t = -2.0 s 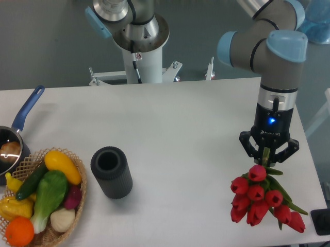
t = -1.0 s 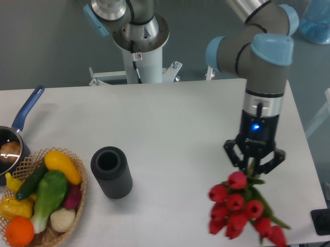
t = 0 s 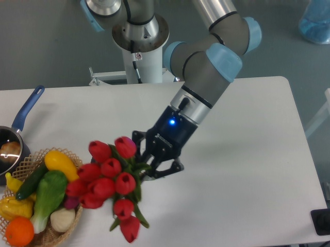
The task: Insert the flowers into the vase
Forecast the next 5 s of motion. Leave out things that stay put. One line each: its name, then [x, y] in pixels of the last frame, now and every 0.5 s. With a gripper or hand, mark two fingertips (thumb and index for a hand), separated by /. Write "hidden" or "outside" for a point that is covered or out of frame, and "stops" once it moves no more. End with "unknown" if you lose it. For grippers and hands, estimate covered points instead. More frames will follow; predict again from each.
red tulip bouquet: [110, 182] [77, 143] [56, 129] [56, 127] [62, 129] [65, 134] [66, 139] [67, 144] [69, 148] [74, 150] [82, 146]
gripper: [133, 185]/[128, 180] [102, 160]/[98, 154] [77, 149]/[73, 143] [74, 148]/[70, 141] [83, 150]/[79, 144] [83, 153]/[79, 147] [84, 156]/[80, 150] [83, 158]/[79, 152] [86, 160]/[82, 154] [88, 162]/[84, 155] [91, 161]/[87, 155]

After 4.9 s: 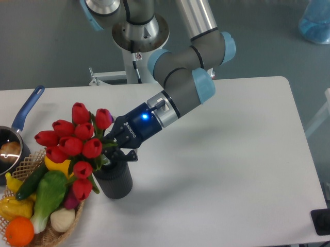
red tulip bouquet: [80, 147] [95, 139] [95, 140] [96, 142] [101, 148] [106, 152] [107, 154] [106, 155] [104, 155] [104, 159] [112, 154]
gripper: [91, 162]/[88, 156] [99, 157]/[96, 151] [100, 158]/[96, 152] [100, 159]/[97, 153] [105, 165]/[101, 159] [109, 167]/[105, 160] [110, 167]/[105, 160] [108, 167]/[104, 160] [107, 167]/[103, 160] [108, 169]/[103, 161] [111, 171]/[102, 157]

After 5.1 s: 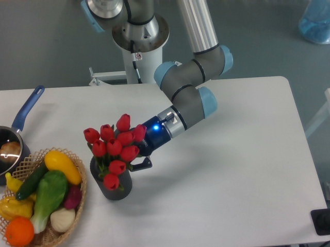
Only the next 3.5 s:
human hand: outside outside outside outside [110, 224]/[124, 209] [99, 198]/[131, 179] outside outside
gripper: [112, 172]/[102, 156] [119, 174]/[103, 149] [120, 173]/[103, 146] [128, 174]/[110, 148] [142, 172]/[122, 149] [160, 169]/[139, 149] [237, 140]/[207, 131] [299, 74]/[264, 72]

